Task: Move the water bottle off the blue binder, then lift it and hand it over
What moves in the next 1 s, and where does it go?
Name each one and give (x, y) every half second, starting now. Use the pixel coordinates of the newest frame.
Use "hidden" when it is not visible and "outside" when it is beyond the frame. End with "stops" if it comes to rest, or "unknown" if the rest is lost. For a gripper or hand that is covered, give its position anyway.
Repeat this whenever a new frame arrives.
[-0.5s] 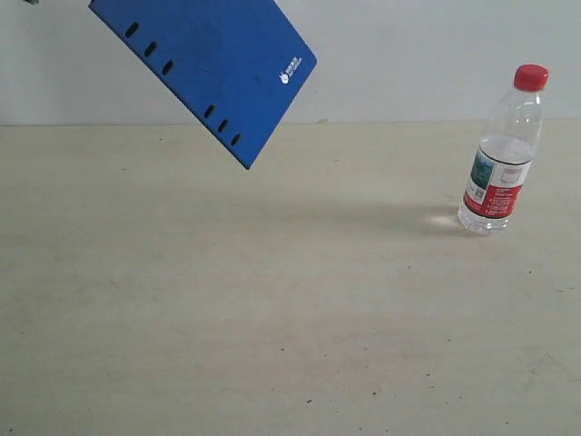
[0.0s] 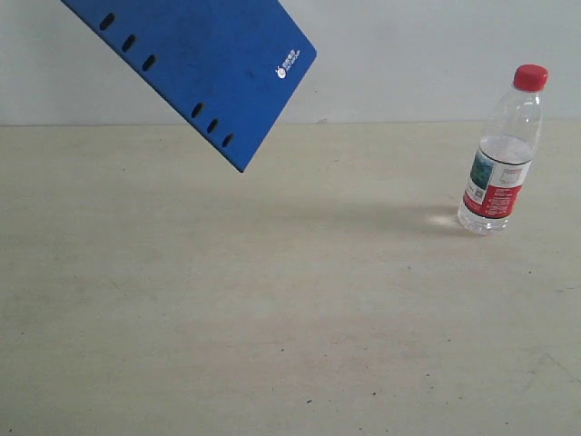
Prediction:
blue binder: (188, 25) (175, 26) (187, 49)

